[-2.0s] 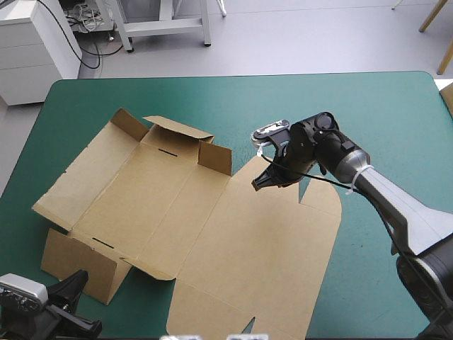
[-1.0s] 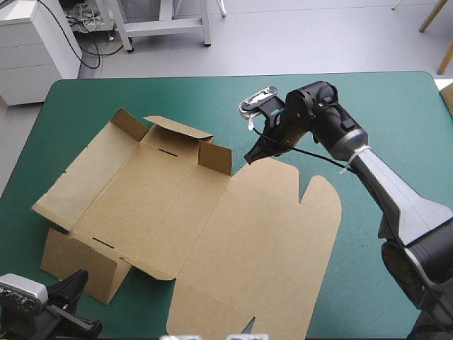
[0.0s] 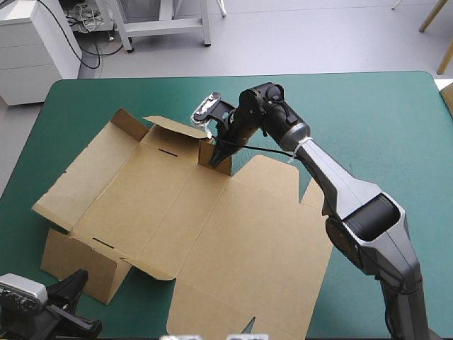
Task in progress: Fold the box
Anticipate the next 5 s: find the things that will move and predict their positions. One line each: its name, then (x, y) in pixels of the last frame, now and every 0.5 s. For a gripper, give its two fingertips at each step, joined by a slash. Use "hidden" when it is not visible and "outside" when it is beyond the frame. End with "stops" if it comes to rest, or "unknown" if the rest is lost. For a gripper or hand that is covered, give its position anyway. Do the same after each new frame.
brown cardboard box: (194, 230) (194, 230) (194, 230) (194, 230) (194, 230) (194, 230) (195, 232) (200, 233) (211, 236) (223, 249) (227, 248)
right gripper: (224, 152)/(222, 160) (220, 147)/(213, 164) (221, 148)/(213, 166) (220, 150)/(213, 166) (219, 156)/(214, 167) (216, 162)/(213, 167) (216, 163)/(214, 167) (219, 164)/(217, 168) (229, 165)/(227, 169) (236, 182)/(234, 186) (233, 178)/(233, 183)

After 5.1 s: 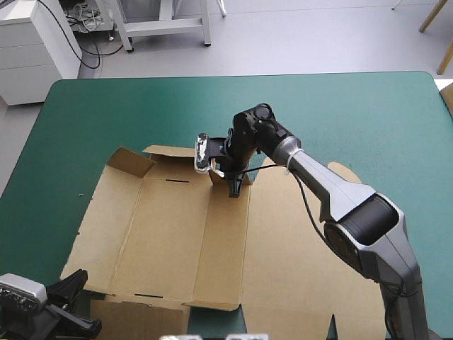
left gripper: (82, 271)/(86, 273) (82, 271)/(86, 273) (82, 271)/(86, 273) (82, 271)/(86, 273) (82, 271)/(86, 273) (82, 271)/(86, 273) (82, 271)/(86, 273) (74, 268)/(98, 277) (76, 256)/(109, 265) (105, 231)/(123, 235) (83, 222)/(90, 238)
right gripper: (233, 178)/(232, 182) (223, 172)/(223, 177) (239, 155)/(237, 162) (255, 138)/(252, 147) (276, 132)/(272, 143) (317, 183)/(316, 189) (346, 246)/(342, 250) (347, 258)/(344, 261) (347, 262)/(344, 266) stops

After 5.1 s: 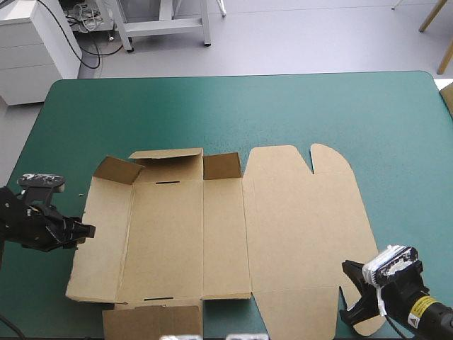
brown cardboard box: (228, 240) (228, 240) (228, 240) (228, 240) (225, 240) (221, 239) (213, 229) (213, 226) (237, 238) (234, 246) (234, 248)
left gripper: (78, 220)/(84, 239) (79, 236)/(87, 237) (84, 250)/(99, 245) (89, 263)/(113, 255) (96, 256)/(110, 250) (101, 241)/(107, 238) (99, 192)/(103, 193) (118, 187)/(122, 191) (161, 200)/(163, 205) (181, 200)/(182, 205) (186, 200)/(187, 205)

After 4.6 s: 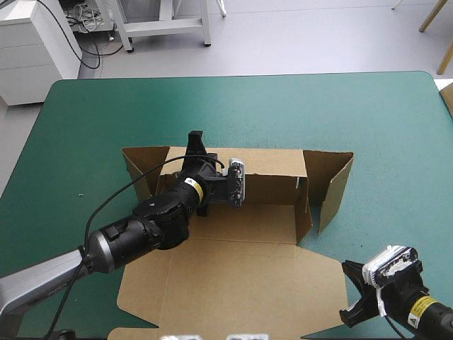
right gripper: (347, 262)/(344, 266) (352, 259)/(336, 271) (353, 258)/(332, 274) (367, 241)/(343, 255) (364, 196)/(348, 205) (342, 145)/(339, 149) (318, 121)/(317, 125) (319, 123)/(320, 127) (309, 139)/(309, 143) (316, 158)/(317, 162) (322, 177)/(325, 181)

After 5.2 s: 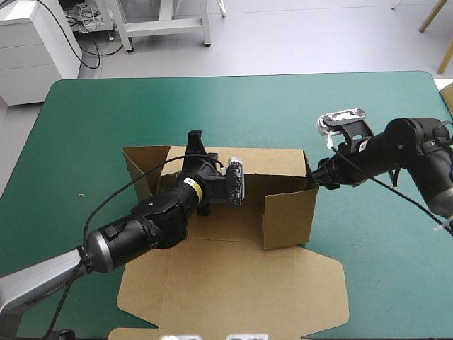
brown cardboard box: (230, 249) (230, 249) (231, 250) (231, 250) (231, 250) (232, 250) (235, 248) (239, 244) (242, 242) (250, 241) (261, 239)
left gripper: (186, 200)/(187, 205) (186, 200)/(187, 205) (186, 200)/(187, 205) (186, 200)/(187, 205) (186, 200)/(187, 205) (196, 191)/(197, 199) (217, 176)/(218, 189) (226, 184)/(228, 192) (235, 187)/(238, 191) (198, 176)/(201, 179) (143, 179)/(147, 182)
right gripper: (324, 183)/(328, 188) (301, 207)/(299, 211) (290, 202)/(288, 206) (290, 193)/(286, 200) (301, 194)/(287, 204) (301, 197)/(295, 200) (302, 194)/(296, 198) (302, 190)/(297, 193) (303, 186)/(297, 189) (310, 180)/(305, 183) (320, 172)/(315, 174)

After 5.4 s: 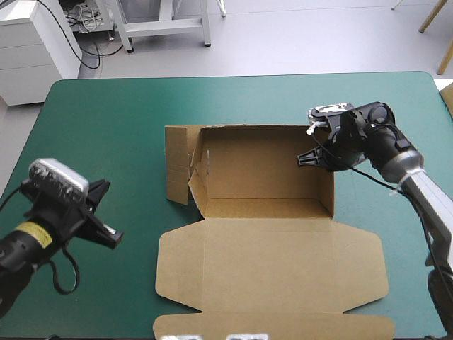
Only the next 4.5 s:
brown cardboard box: (269, 238) (272, 233) (273, 233) (273, 233) (274, 232) (274, 232) (274, 232) (274, 232) (284, 219) (296, 205)
left gripper: (104, 181)/(108, 184) (96, 242)/(101, 246) (94, 253)/(98, 257) (92, 257)/(97, 260) (92, 259)/(97, 261) (92, 259)/(97, 261) (92, 259)/(97, 261) (92, 259)/(97, 261) (92, 258)/(97, 261) (89, 256)/(106, 264)
right gripper: (328, 166)/(323, 167) (316, 155)/(311, 156) (316, 154)/(307, 155) (317, 146)/(308, 148) (322, 135)/(315, 137) (326, 144)/(315, 147) (327, 162)/(307, 167) (322, 166)/(311, 169) (331, 154)/(326, 155) (354, 139)/(349, 140)

